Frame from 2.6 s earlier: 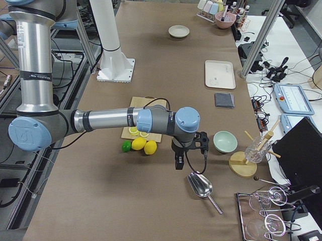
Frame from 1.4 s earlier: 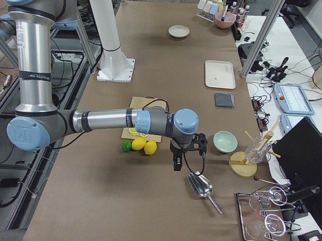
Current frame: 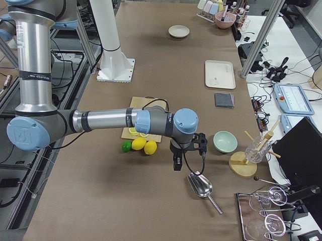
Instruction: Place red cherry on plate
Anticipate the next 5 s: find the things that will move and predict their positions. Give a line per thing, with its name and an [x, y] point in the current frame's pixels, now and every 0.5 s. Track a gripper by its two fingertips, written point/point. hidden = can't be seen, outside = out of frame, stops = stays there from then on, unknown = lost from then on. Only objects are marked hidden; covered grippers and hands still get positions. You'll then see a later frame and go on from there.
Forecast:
robot's left gripper: outside/[181, 2] outside/[181, 2] outside/[182, 3] [185, 4]/[182, 7] [183, 19]/[180, 22] [180, 28]/[177, 31] [178, 31]/[177, 33] [176, 32]/[176, 33] [176, 32]/[176, 33] [177, 31]/[177, 31] [181, 33]/[181, 33]

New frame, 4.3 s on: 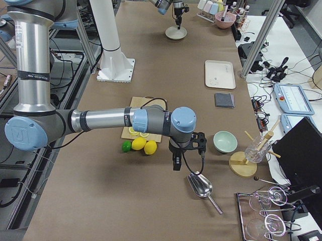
round cream plate: [176, 33] [177, 33] [183, 39] [186, 48] [182, 59] [179, 67] [178, 69] stops
robot's left gripper: [176, 31]/[176, 32] [179, 32]/[178, 32] [184, 35]/[184, 35] [184, 48]/[184, 48] [177, 61]/[178, 61] [175, 65]/[175, 65] [175, 65]/[175, 65] [179, 59]/[180, 60] [187, 51]/[187, 53] [189, 49]/[190, 51] [190, 49]/[190, 50]
robot's right gripper: [175, 149]/[175, 167] [175, 150]/[175, 168] [175, 150]/[175, 168] [176, 147]/[177, 165] [182, 124]/[183, 140] [182, 105]/[182, 119] [177, 97]/[176, 109] [170, 95]/[170, 107] [163, 96]/[165, 107] [158, 101]/[160, 111] [156, 106]/[157, 111]

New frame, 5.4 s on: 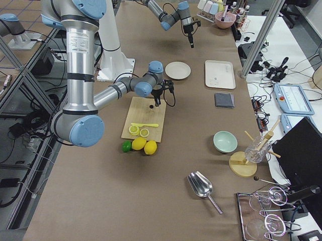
pair of dark red cherries: [154, 106] [160, 94] [166, 83] [174, 74] [178, 71] [178, 71] [178, 71] hidden hidden hidden hidden
robot's left gripper: [190, 48]/[190, 50] [193, 43]/[194, 46] [195, 36]/[195, 40] [194, 28]/[194, 31] [193, 21]/[192, 24] [192, 20]/[192, 24] [191, 19]/[191, 23] [190, 14]/[190, 17] [190, 10]/[190, 12] [191, 4]/[191, 7] outside/[189, 1]
robot's right gripper: [157, 105]/[157, 107] [165, 88]/[166, 90] [171, 78]/[171, 80] [178, 72]/[179, 74] [181, 68]/[181, 70] [181, 68]/[181, 70] [181, 63]/[180, 69] [186, 66]/[185, 75] [190, 95]/[190, 106] [186, 126]/[188, 140] [174, 153]/[175, 169]

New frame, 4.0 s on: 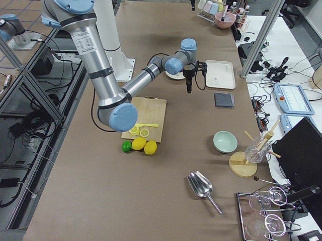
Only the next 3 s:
robot's left gripper: [190, 10]/[190, 12] [191, 4]/[191, 7] outside/[189, 1] outside stops
robot's right gripper: [190, 95]/[190, 106] [186, 126]/[188, 140] [174, 153]/[175, 169] [163, 167]/[161, 186] [159, 169]/[157, 188] [167, 166]/[166, 185] [171, 166]/[170, 185]

